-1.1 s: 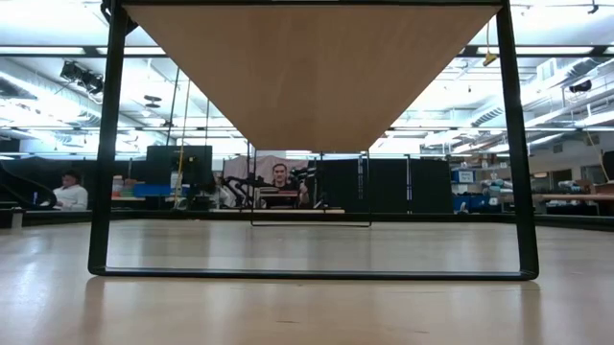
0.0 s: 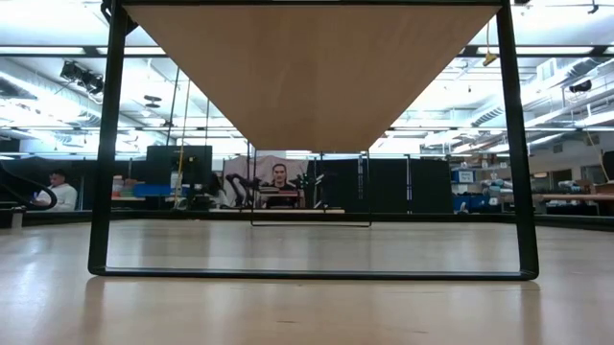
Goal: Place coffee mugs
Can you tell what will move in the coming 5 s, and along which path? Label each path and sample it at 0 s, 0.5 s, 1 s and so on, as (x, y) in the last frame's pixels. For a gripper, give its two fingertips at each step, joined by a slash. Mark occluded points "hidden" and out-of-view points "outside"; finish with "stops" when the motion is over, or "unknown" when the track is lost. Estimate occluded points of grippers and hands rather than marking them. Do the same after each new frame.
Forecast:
right gripper: outside (473, 35)/(490, 15) (479, 59)/(494, 42) (481, 76)/(496, 64) (477, 96)/(495, 90) (477, 88)/(494, 80) (477, 83)/(493, 73) stops

